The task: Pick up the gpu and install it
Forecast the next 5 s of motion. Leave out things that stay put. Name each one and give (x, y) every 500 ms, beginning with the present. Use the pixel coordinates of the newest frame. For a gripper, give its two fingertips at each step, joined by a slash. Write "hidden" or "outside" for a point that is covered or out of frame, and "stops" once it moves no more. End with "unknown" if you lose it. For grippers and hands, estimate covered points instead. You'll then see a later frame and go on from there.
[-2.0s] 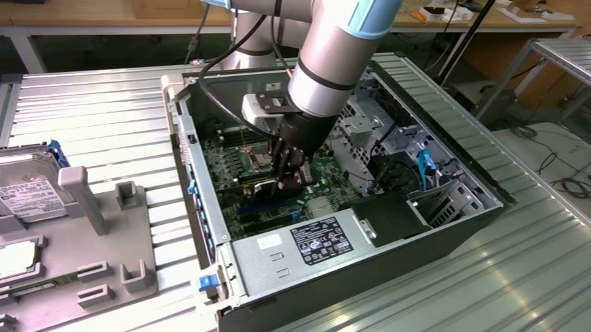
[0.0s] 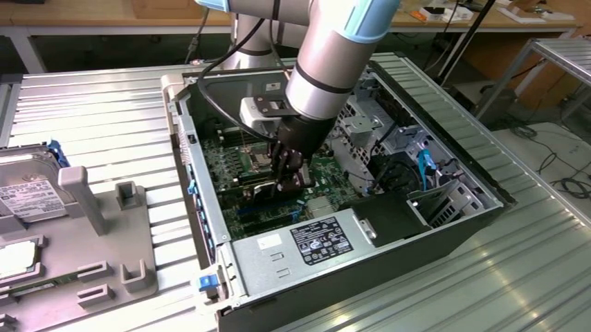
gripper: (272, 185)/(276, 193) (272, 185)/(275, 193) (272, 186)/(275, 194) (272, 186)/(275, 194) (271, 184)/(276, 195) (270, 179)/(278, 199) (270, 181)/(277, 198) (271, 178)/(277, 194) (273, 168)/(280, 184) (276, 174)/(277, 177) (276, 175)/(276, 175)

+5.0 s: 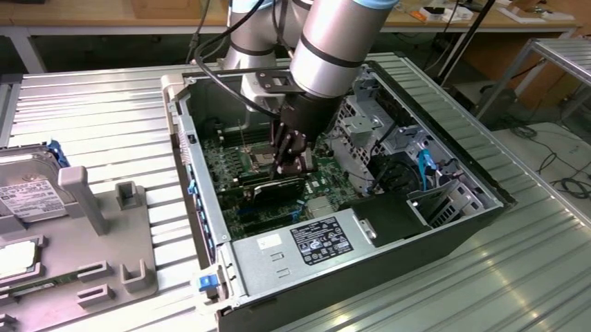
gripper: (276, 175)/(276, 175) (276, 175)/(276, 175) (276, 175)/(276, 175) (273, 176)/(273, 176) (259, 183)/(259, 184) (259, 187)/(259, 187) (257, 183)/(257, 183) (249, 183)/(249, 184) (236, 184)/(236, 184) (224, 184)/(224, 185) (220, 184)/(220, 184)

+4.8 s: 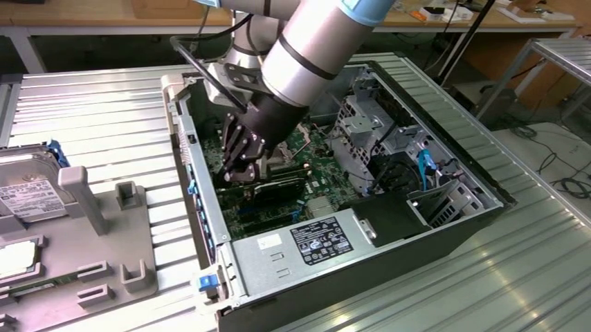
gripper: (220, 184)/(221, 184) (218, 185)/(218, 185) (216, 185)/(216, 185) (216, 182)/(216, 182) (216, 181)/(216, 181) (215, 181)/(215, 181) (214, 182)/(214, 182) (214, 183)/(214, 183) (216, 185)/(216, 185) (229, 180)/(229, 180) (239, 178)/(239, 178)

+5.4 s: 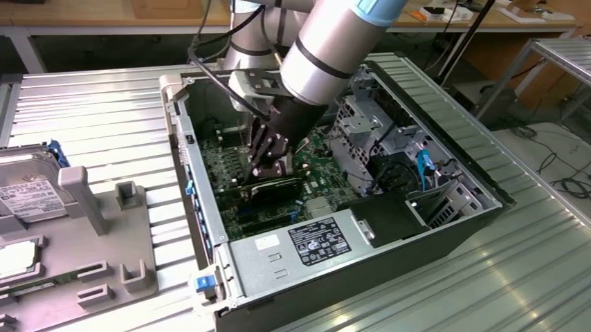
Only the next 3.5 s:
gripper: (248, 177)/(248, 178) (266, 176)/(266, 176) (274, 177)/(274, 177) (276, 182)/(276, 183) (276, 184)/(276, 185) (277, 179)/(278, 179) (280, 169)/(280, 169) (280, 168)/(280, 169)

